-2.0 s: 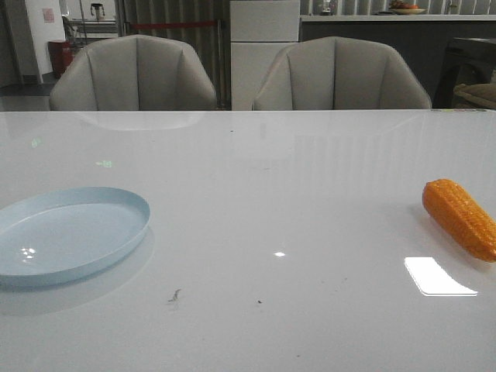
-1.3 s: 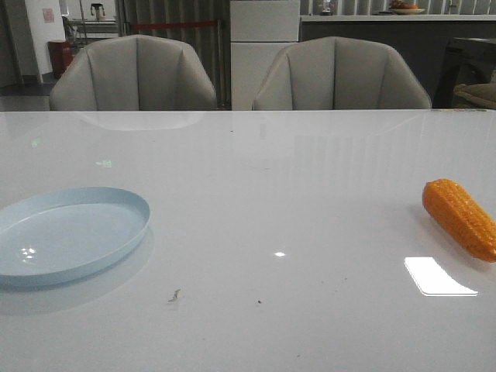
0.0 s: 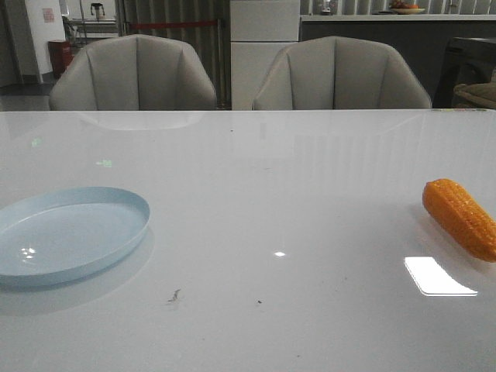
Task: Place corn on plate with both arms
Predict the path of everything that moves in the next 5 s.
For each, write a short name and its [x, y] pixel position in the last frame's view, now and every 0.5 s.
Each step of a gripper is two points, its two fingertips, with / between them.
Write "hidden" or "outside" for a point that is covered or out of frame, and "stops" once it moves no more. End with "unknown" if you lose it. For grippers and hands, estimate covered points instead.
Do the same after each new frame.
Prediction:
light blue plate: [60, 236] [60, 236] [60, 236] [60, 236] [60, 236] [60, 236] [60, 236] [61, 237] [68, 223] [124, 175] [199, 146]
robot's left gripper: outside outside outside outside outside outside outside/[0, 250] outside outside [36, 145]/[46, 144] [151, 130]/[160, 128]

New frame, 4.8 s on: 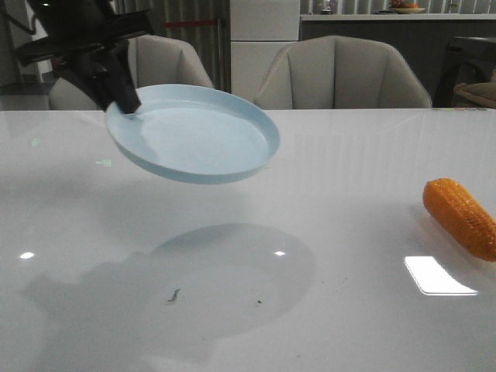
light blue plate: [193, 133] [211, 170] [230, 207] [246, 240] stops
orange corn cob: [463, 220] [463, 220] [463, 220] [463, 220] [463, 220] [463, 220] [463, 220] [464, 220] [466, 219] [461, 189] [352, 125]
robot's left gripper: [116, 116]/[125, 114] [173, 182]/[183, 181] [176, 215]/[185, 215] [153, 196]/[192, 199] [124, 74]/[156, 82] outside outside outside outside outside outside
robot's right gripper: outside outside outside outside outside outside [473, 135]/outside [450, 198]/[493, 197] [446, 219]/[491, 217] [440, 198]/[483, 197] [331, 100]/[368, 105]

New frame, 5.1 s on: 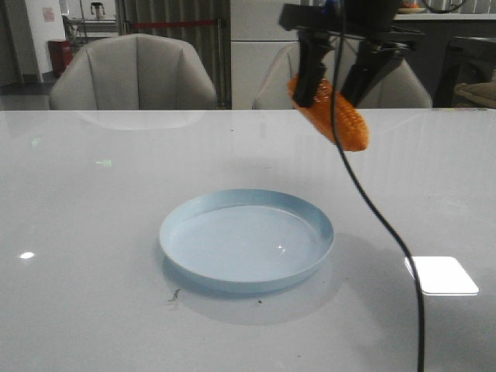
orange corn cob: [329, 112] [253, 204] [252, 220] [256, 227] [260, 224] stops
robot's right gripper: [306, 103]/[343, 108] [225, 203]/[263, 201] [224, 214]/[262, 212] [221, 203]/[262, 201] [259, 12]/[300, 18] outside outside outside stops

